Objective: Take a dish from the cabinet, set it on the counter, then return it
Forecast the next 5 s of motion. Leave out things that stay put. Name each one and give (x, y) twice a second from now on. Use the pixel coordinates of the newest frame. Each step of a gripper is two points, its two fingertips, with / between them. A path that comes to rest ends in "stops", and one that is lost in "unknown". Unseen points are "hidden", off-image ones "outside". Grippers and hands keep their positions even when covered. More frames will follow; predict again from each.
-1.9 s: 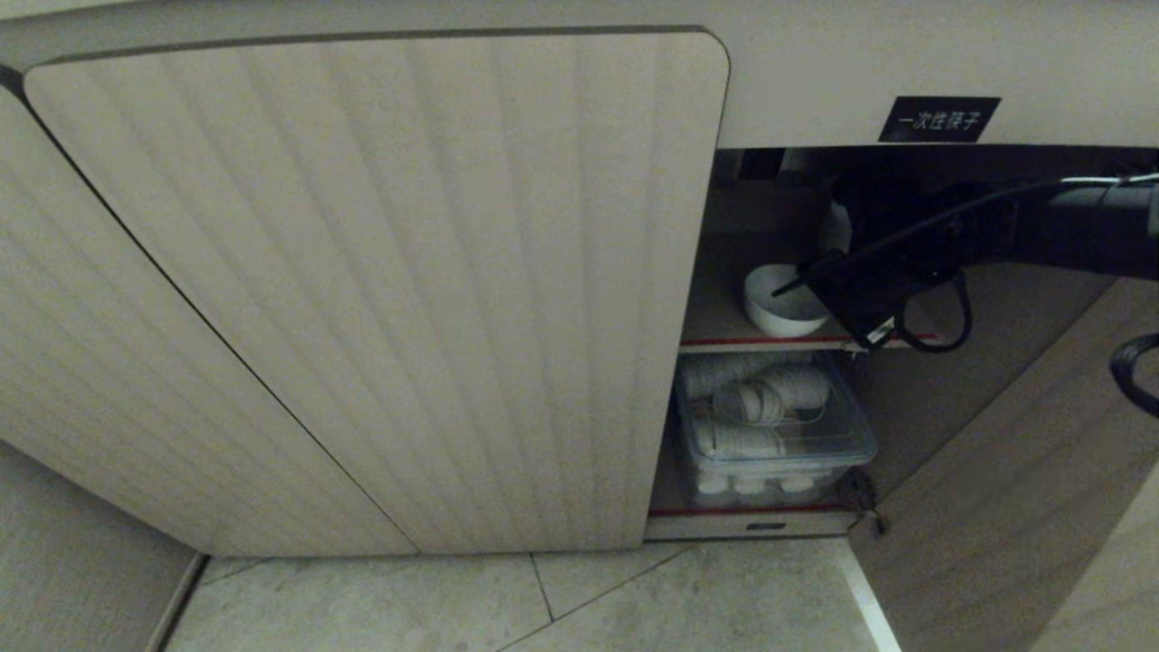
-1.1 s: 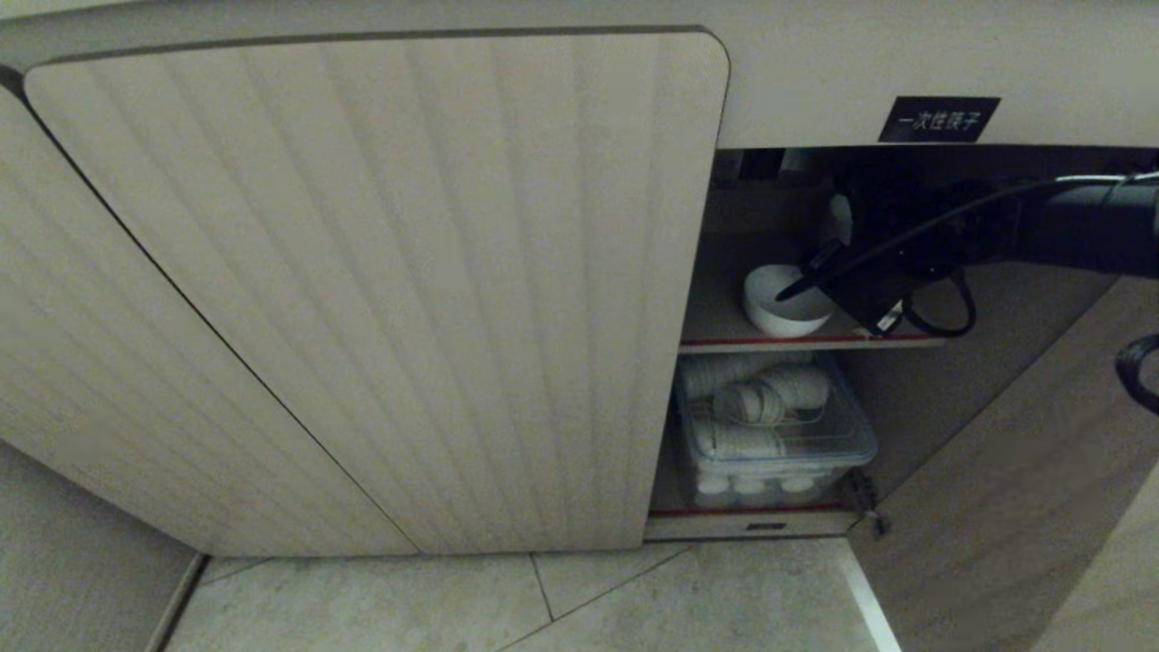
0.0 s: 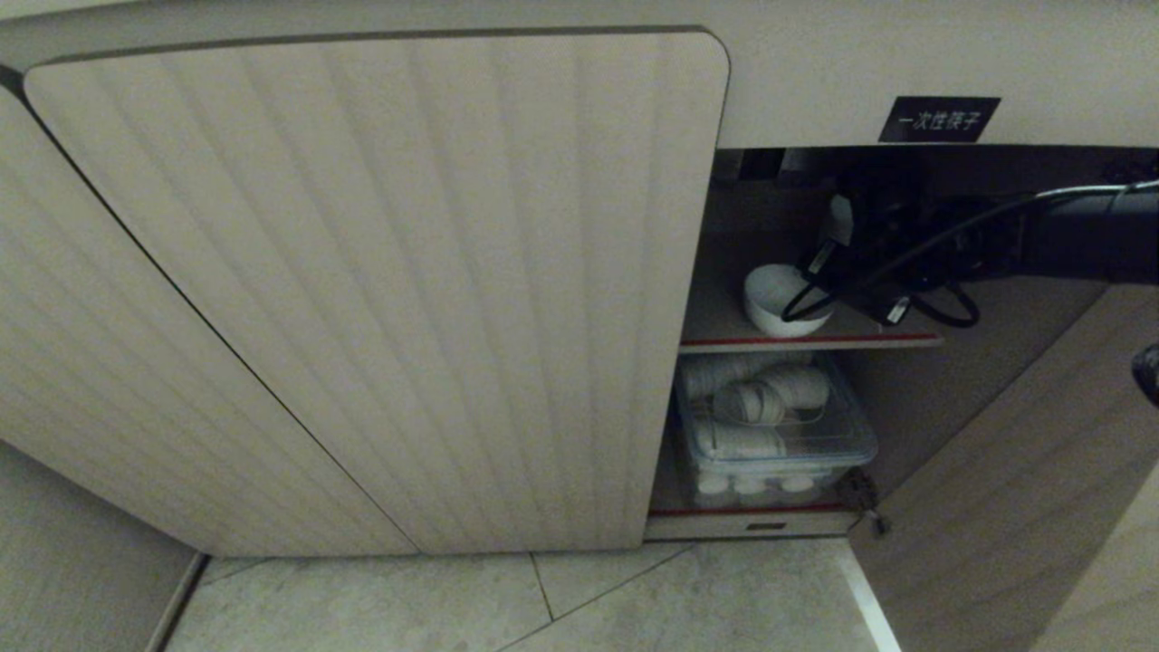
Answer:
robot's right gripper: (798, 270)/(870, 308) (798, 264)/(871, 298) (801, 263)/(875, 298) (800, 268)/(875, 299) (824, 281)/(855, 293) (836, 285)/(839, 286) (842, 293)/(845, 294) (855, 307)/(859, 308) (878, 324)/(882, 324) (899, 333)/(902, 334) (916, 365)/(919, 365)

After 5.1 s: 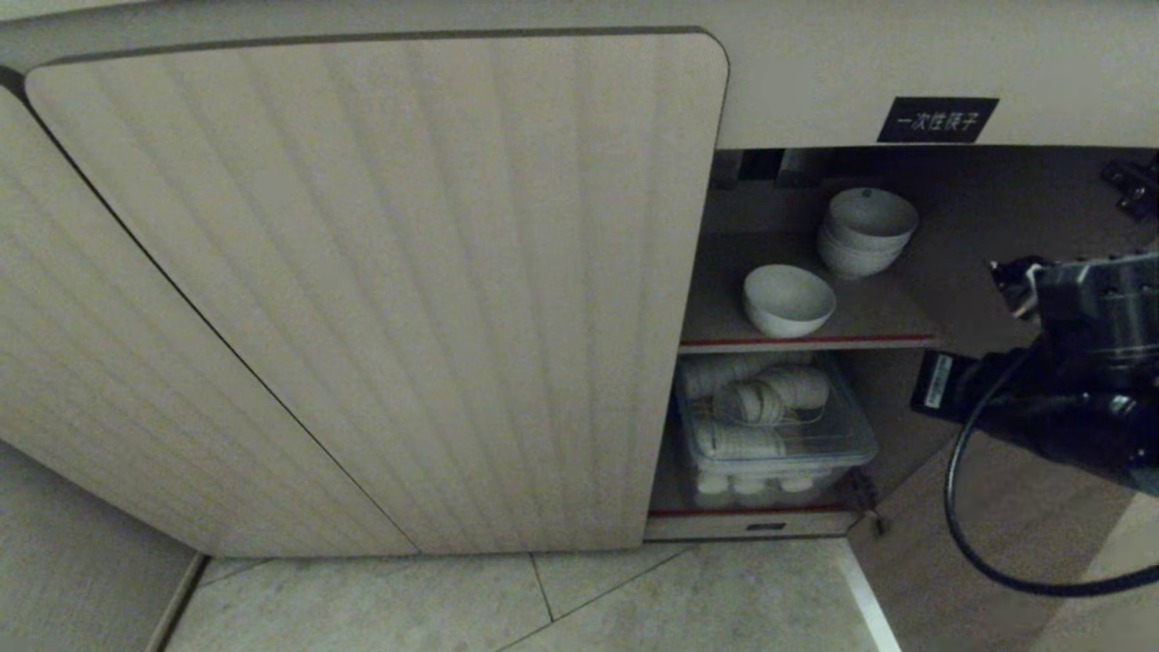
robot's right gripper: (924, 378)/(927, 379) (954, 405)/(958, 406) (962, 451)/(966, 451) (980, 531)/(984, 530) (1019, 618)/(1023, 617) outside outside outside outside outside outside

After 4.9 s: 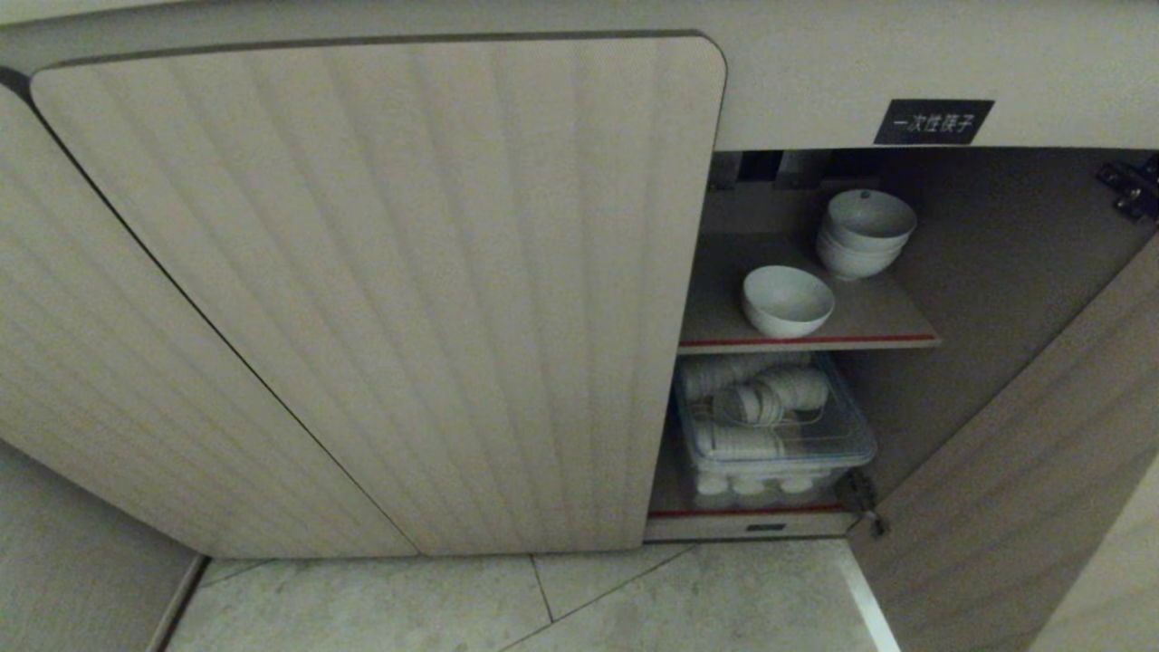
beige ribbed cabinet door: (1059, 516) (1059, 516) (1059, 516) (1051, 494) (1038, 428) (1020, 363) (1029, 368) (1028, 367) (1023, 362) (1016, 354) (985, 320)

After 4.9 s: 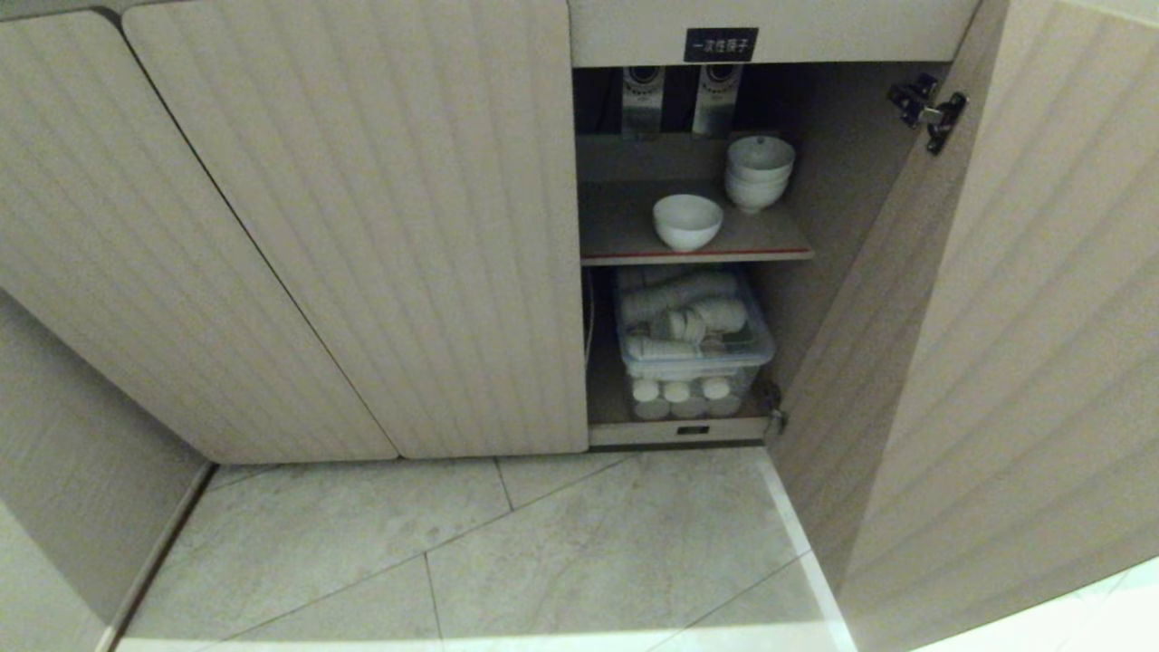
beige ribbed cabinet door: (991, 324) (955, 302) (931, 296) stops
robot's right gripper: outside outside outside outside outside outside outside outside outside outside (1139, 556)/(1140, 555)

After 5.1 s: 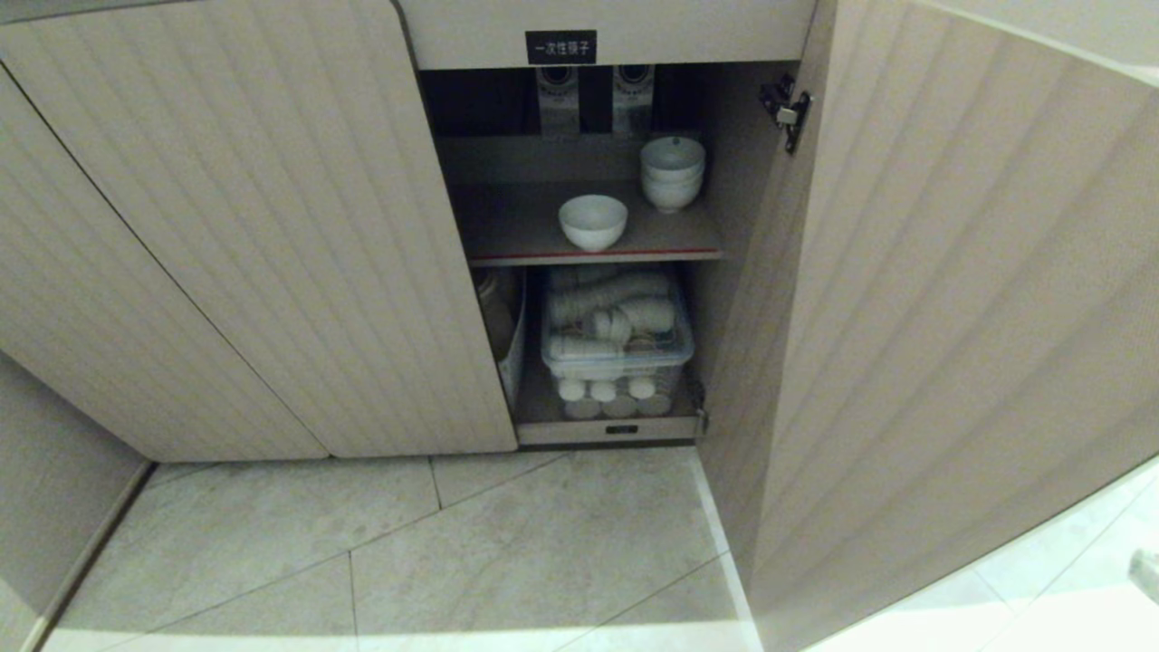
robot's right gripper: (1135, 559)/(1136, 557) (1120, 571)/(1122, 569) (1123, 551)/(1125, 549) (1120, 537)/(1122, 536) (1111, 544)/(1112, 542) (1108, 531)/(1109, 529) (1110, 493)/(1111, 491) (1107, 469)/(1109, 468) (1102, 459)/(1104, 458) (1077, 465)/(1078, 463) (1067, 455)/(1067, 453)

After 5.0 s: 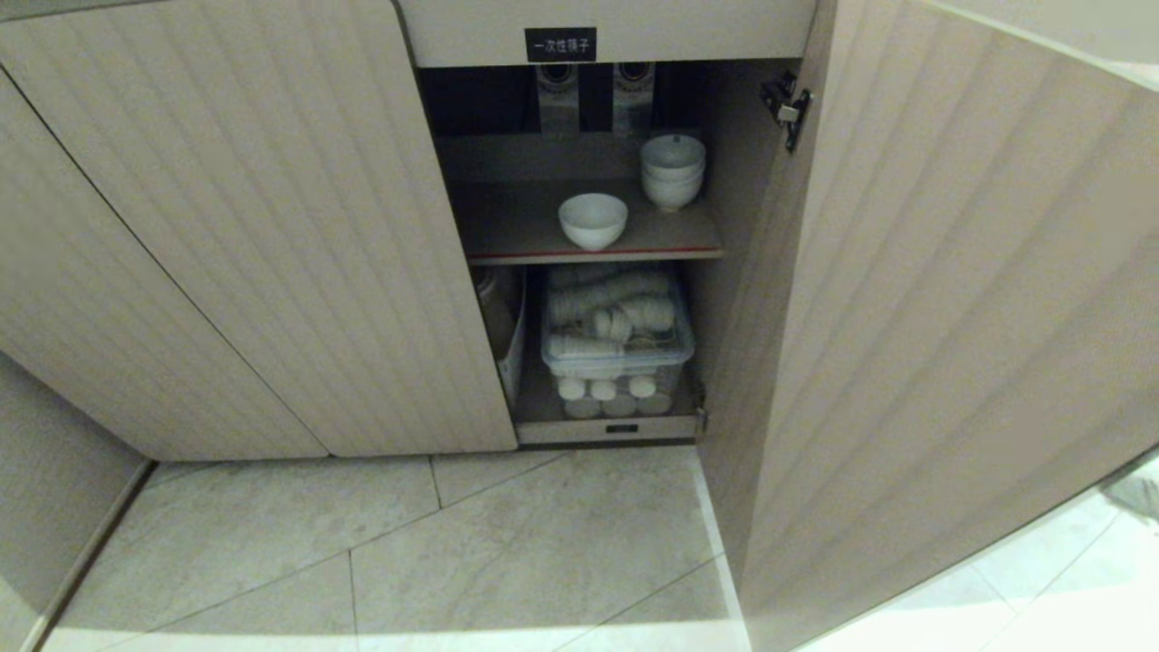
beige ribbed cabinet door: (924, 293) (919, 291) (914, 289) (905, 288) (894, 289) (875, 292) (832, 295) (795, 292) (740, 275) (686, 258) (652, 248)
robot's right gripper: (1067, 455)/(1067, 453) (1045, 429)/(1045, 428) (1005, 424)/(1005, 423) (966, 406)/(966, 405) (918, 377)/(918, 376) (869, 349)/(869, 348) (823, 298)/(824, 297) (797, 282)/(798, 282) (765, 254)/(766, 254) (727, 240)/(729, 240) (711, 216)/(714, 217)

